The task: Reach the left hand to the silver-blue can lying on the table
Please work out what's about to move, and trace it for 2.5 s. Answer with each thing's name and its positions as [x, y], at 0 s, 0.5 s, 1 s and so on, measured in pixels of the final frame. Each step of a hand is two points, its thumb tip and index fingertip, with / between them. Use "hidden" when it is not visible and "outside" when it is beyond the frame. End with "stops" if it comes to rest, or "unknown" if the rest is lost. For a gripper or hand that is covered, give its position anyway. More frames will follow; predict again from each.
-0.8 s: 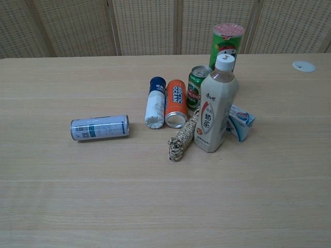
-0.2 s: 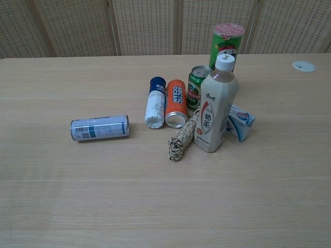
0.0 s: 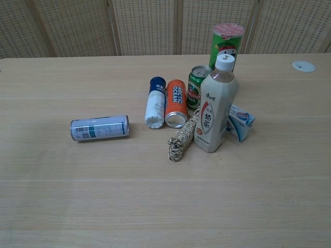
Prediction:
silver-blue can: [100, 128] [100, 128] [100, 128] [98, 131] [96, 126] [95, 104]
five-fingered robot hand: outside [66, 142]/[85, 90] [93, 151]/[108, 103] [103, 149]/[112, 111] [108, 139]/[112, 108] [110, 117]/[111, 84]

